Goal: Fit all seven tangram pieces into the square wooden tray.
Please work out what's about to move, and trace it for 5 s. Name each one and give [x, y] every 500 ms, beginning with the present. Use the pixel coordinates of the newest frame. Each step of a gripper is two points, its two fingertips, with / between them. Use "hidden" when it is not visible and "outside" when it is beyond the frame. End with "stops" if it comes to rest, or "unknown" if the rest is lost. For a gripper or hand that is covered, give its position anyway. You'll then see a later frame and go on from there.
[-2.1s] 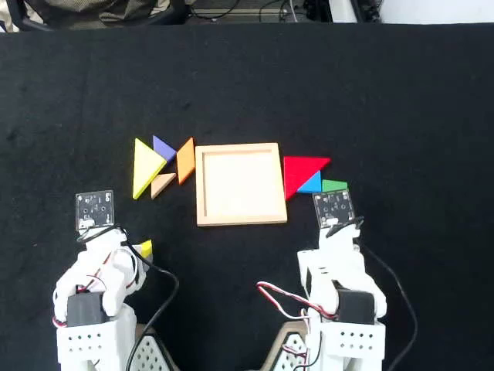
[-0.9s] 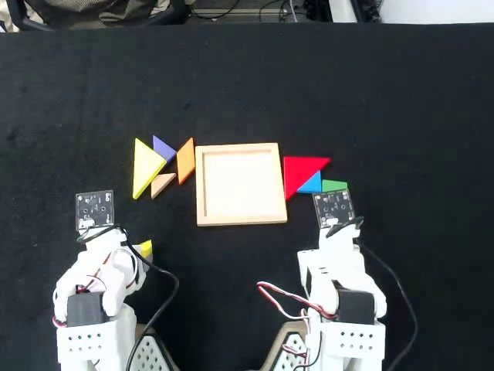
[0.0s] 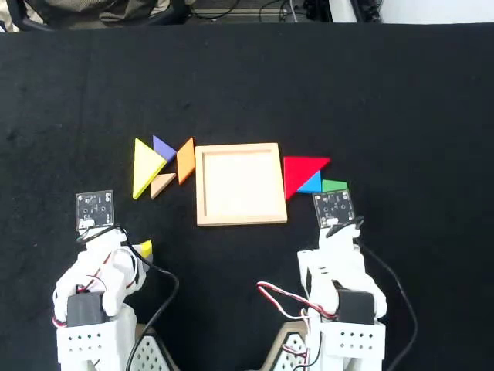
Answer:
left gripper: [105, 247]/[150, 240] [105, 247]/[150, 240] [91, 236]/[134, 224] [101, 200]/[151, 191] [114, 170]/[167, 165] [117, 168]/[165, 161] [120, 168]/[168, 160] [122, 166]/[170, 157] [120, 162]/[168, 150] [123, 165]/[171, 156] [123, 163]/[170, 149]
right gripper: [330, 243]/[340, 242] [330, 243]/[340, 242] [330, 243]/[340, 242] [330, 228]/[341, 226] [328, 233]/[339, 230] stops

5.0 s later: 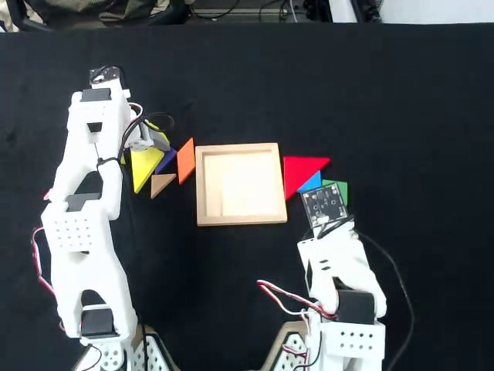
large yellow triangle: [142, 160] [142, 160] [143, 160] [143, 160] [143, 160] [141, 161] [139, 161] [137, 162] [129, 164] [120, 165] [104, 167]
purple triangle: [164, 155] [164, 155] [164, 155] [164, 155] [164, 156] [162, 157] [160, 158] [157, 159] [149, 159] [142, 159] [142, 159]
left gripper: [123, 163]/[170, 149] [125, 163]/[173, 150] [128, 163]/[175, 151] [130, 164]/[176, 152] [129, 163]/[174, 151] [126, 164]/[171, 151] [123, 167]/[168, 153] [120, 169]/[165, 155] [114, 168]/[155, 156] [108, 167]/[141, 157] [96, 162]/[111, 156]

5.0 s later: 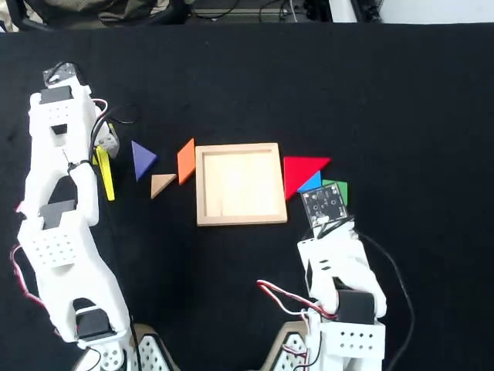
large yellow triangle: [104, 167] [97, 170] [97, 176] [129, 176] [182, 173] [212, 183] [214, 186] [208, 184] [207, 183] [208, 186] [207, 188]
left gripper: [96, 162]/[111, 156] [86, 165]/[100, 159] [87, 170]/[100, 163] [121, 166]/[135, 163] [177, 160]/[191, 161] [206, 168]/[219, 169] [208, 171]/[221, 171] [202, 168]/[215, 168] [201, 168]/[214, 168] [203, 174]/[216, 174] [199, 179]/[232, 178]

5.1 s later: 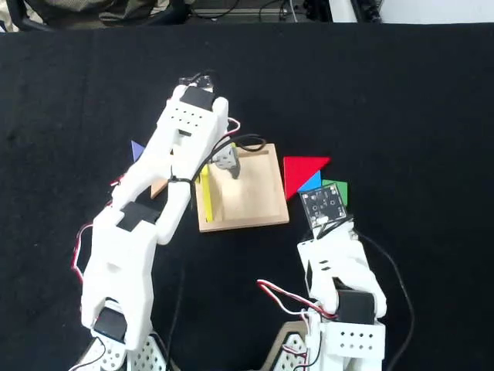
large yellow triangle: [206, 188] [225, 188] [224, 188] [224, 189] [221, 190] [218, 191] [216, 192] stops
left gripper: [198, 180]/[235, 179] [214, 178]/[251, 176] [225, 183]/[261, 185] [236, 188]/[271, 195] [227, 181]/[261, 187] [220, 171]/[255, 175] [221, 169]/[257, 174] [218, 160]/[254, 165] [211, 122]/[254, 124] [154, 157]/[198, 149] [109, 187]/[154, 170]
right gripper: [328, 233]/[339, 230] [328, 233]/[339, 230] [328, 233]/[339, 230] [328, 233]/[339, 230] [328, 233]/[339, 230] [328, 233]/[339, 230] [328, 233]/[339, 230] [328, 233]/[339, 230] [328, 233]/[339, 230] [327, 233]/[338, 227] [322, 225]/[335, 215]

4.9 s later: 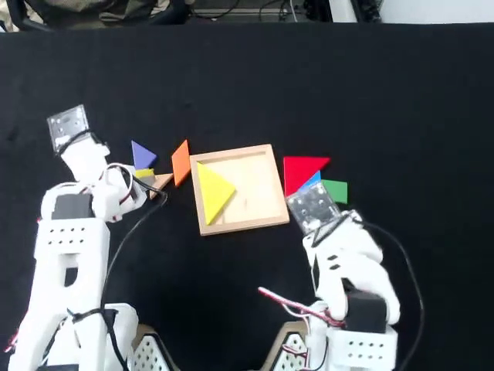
large yellow triangle: [213, 192] [213, 192] [213, 192] [213, 192] [213, 192] [213, 192] [213, 192] [213, 192] [201, 187] stops
square wooden tray: [238, 189] [238, 189] [238, 189] [238, 189] [238, 189] [238, 189] [238, 189] [238, 189] [226, 187] stops
large red triangle: [300, 172] [300, 172] [300, 172] [300, 172] [298, 172] [297, 175] [296, 178] [295, 181] [295, 171] [300, 165] [302, 164]
small blue triangle: [313, 185] [313, 185] hidden hidden hidden hidden hidden hidden [333, 181] [343, 179] [344, 178]
green square: [335, 192] hidden [335, 192] [335, 192] [335, 192] [337, 194] [338, 195] [340, 196] [347, 198] [351, 199] [352, 199]
left gripper: [107, 185]/[153, 170] [116, 191]/[159, 171] [116, 189]/[159, 168] stops
right gripper: [326, 232]/[337, 225] [306, 198]/[324, 176] [309, 185]/[313, 156] [310, 184]/[310, 155] [309, 184]/[304, 155] [311, 185]/[305, 158] [313, 185]/[305, 161] [315, 186]/[306, 163] [318, 182]/[317, 157] [320, 167]/[319, 142] [314, 172]/[310, 146]

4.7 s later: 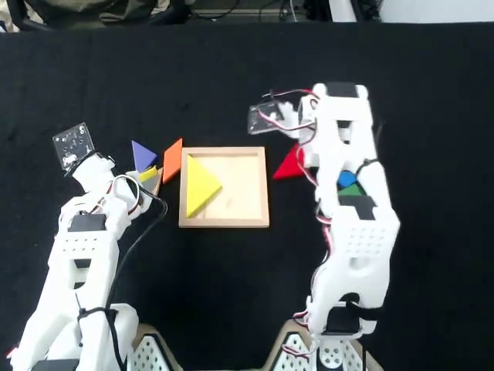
large red triangle: [302, 164] [302, 164] [302, 164] [304, 164] [309, 163] [313, 162] [322, 164] [331, 167] stops
small blue triangle: [346, 179] [343, 178] [342, 178] [344, 180] [348, 185] [352, 189] [352, 192] [353, 195] hidden hidden [353, 196]
green square: [352, 199] [352, 199] [352, 200] [356, 205] [365, 219] [375, 232] hidden hidden hidden [381, 236] [381, 236]
right gripper: [315, 167]/[312, 141] [313, 175]/[309, 149] [309, 174]/[305, 150] [308, 172]/[304, 150] [309, 170]/[307, 149] [311, 168]/[310, 148] [326, 155]/[328, 136] [341, 143]/[346, 124] [340, 168]/[348, 148] [331, 186]/[341, 165] [318, 178]/[331, 156]

